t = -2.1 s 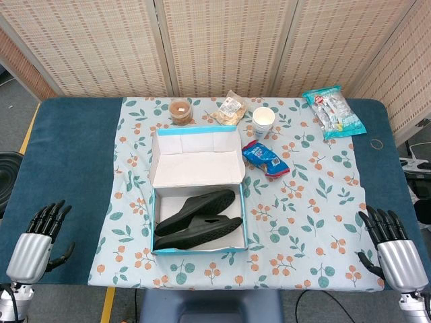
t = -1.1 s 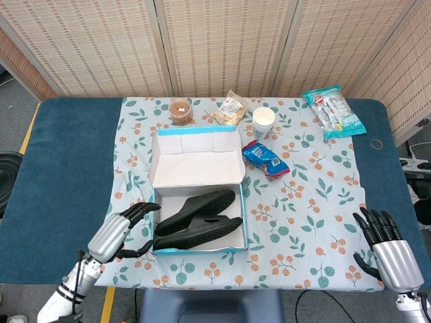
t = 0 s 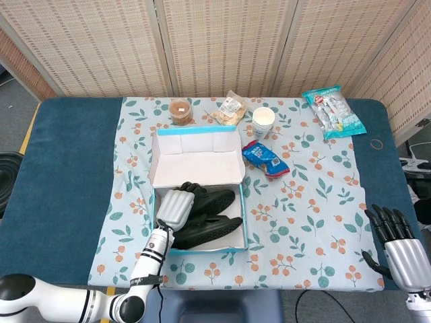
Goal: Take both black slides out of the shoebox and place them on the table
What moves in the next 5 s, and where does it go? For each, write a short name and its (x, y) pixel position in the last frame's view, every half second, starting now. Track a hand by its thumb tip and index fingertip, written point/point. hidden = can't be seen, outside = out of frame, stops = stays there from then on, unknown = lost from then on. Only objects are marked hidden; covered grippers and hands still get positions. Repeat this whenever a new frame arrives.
black slide sandal: (197, 210) (197, 210) (197, 210) (197, 210) (195, 209) (193, 211) (188, 214) (193, 217) (196, 211) (185, 198) (151, 162)
black slide sandal: (199, 233) (199, 233) (199, 233) (199, 234) (199, 234) (197, 236) (191, 240) (194, 244) (197, 243) (193, 245) (193, 245)
turquoise and white shoebox: (198, 190) (198, 190) (198, 191) (198, 191) (197, 192) (197, 192) (193, 196) stops
left hand: (203, 217)/(205, 190) (202, 217)/(199, 194) (200, 215)/(196, 196) (200, 215)/(195, 197) (197, 216)/(191, 199) (195, 218)/(191, 200) (190, 221)/(191, 203) (195, 227)/(200, 208) (190, 222)/(199, 201) (173, 210)/(183, 186) (138, 179)/(145, 154)

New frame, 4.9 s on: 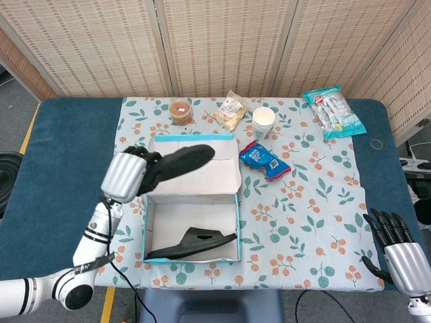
black slide sandal: (168, 168) (82, 137) (82, 164) (88, 175) (97, 188) (100, 194) stops
left hand: (152, 185)/(161, 159) (81, 155)/(79, 131) (84, 175)/(81, 150) (98, 193)/(97, 155) (96, 203)/(97, 167) (128, 235)/(137, 195) (172, 257)/(187, 218) (194, 256)/(210, 220) (197, 255)/(212, 222) (193, 255)/(206, 230) (196, 250)/(207, 226)
right hand: (363, 256)/(364, 215) (358, 260)/(356, 217) (358, 260)/(356, 218) (359, 260)/(358, 218) (358, 262)/(356, 220) (355, 265)/(350, 223) (354, 265)/(350, 223) (357, 265)/(354, 222) stops

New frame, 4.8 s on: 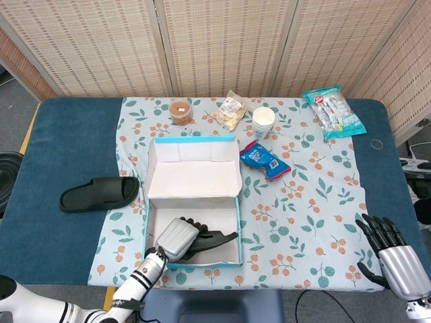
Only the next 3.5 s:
black slide sandal: (193, 244) (200, 235) (129, 205) (70, 184) (66, 204) (74, 222) (84, 234) (88, 240)
left hand: (193, 254)/(207, 230) (199, 245)/(208, 219) (132, 216)/(137, 189) (75, 196)/(77, 168) (68, 218)/(67, 188) (75, 238)/(70, 206) (79, 253)/(76, 218) (77, 264)/(75, 227)
right hand: (358, 263)/(356, 220) (359, 264)/(356, 221) (357, 265)/(354, 222) (356, 265)/(352, 223) (355, 266)/(351, 224) (354, 267)/(350, 225) stops

